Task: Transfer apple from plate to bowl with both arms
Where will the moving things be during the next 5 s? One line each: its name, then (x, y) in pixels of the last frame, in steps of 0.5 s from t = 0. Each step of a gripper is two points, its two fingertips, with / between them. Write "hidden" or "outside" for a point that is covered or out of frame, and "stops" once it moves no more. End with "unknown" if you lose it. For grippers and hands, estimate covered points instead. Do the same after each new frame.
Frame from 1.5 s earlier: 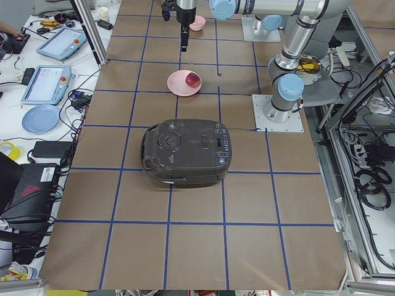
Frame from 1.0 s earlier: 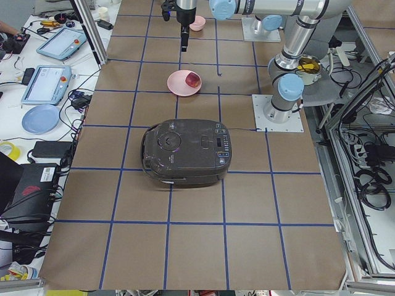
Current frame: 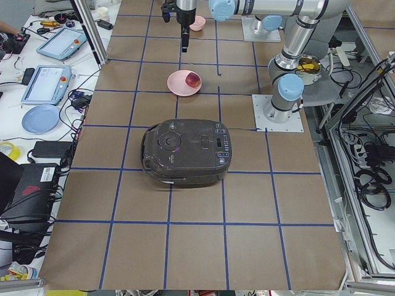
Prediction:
left gripper: (185, 52)/(185, 49) (185, 52)/(185, 48) (185, 52)/(185, 48) (186, 54)/(185, 51) (190, 65)/(188, 61) (194, 73)/(190, 70) (195, 77)/(190, 73) (196, 81)/(190, 77) (197, 83)/(190, 78) stops

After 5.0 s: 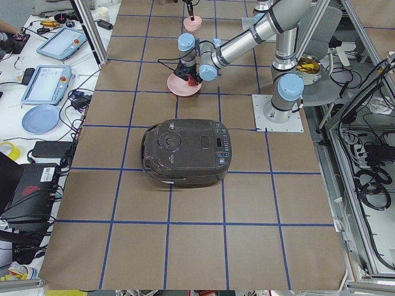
red apple: (193, 80) (193, 78) (193, 77) (191, 74) (188, 71) (188, 63) (194, 46) (198, 41) (199, 44) (199, 47) (199, 49)
small pink bowl: (193, 23) hidden hidden hidden hidden (200, 51) stops
left gripper: (199, 83)/(191, 79) (198, 82)/(191, 78) (198, 80)/(191, 76) (195, 78)/(189, 73) (192, 75)/(187, 70) (191, 68)/(187, 63) (194, 50)/(194, 45) (198, 45)/(198, 40) (198, 47)/(199, 42) (199, 49)/(199, 45) (198, 51)/(198, 47)
right gripper: (193, 21)/(192, 18) (195, 31)/(195, 29) (198, 41)/(198, 39) (196, 41)/(195, 38) (192, 38)/(191, 35) (189, 36)/(188, 32) outside outside outside outside outside

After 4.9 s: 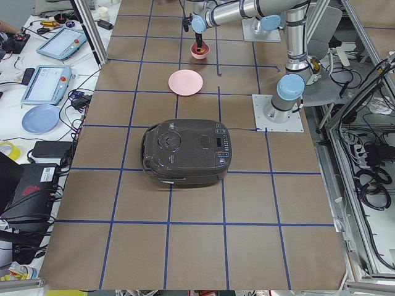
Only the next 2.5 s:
left gripper: (199, 51)/(199, 47) (194, 52)/(194, 47) (190, 52)/(190, 48) (185, 53)/(185, 49) (181, 48)/(181, 44) (179, 44)/(179, 40)

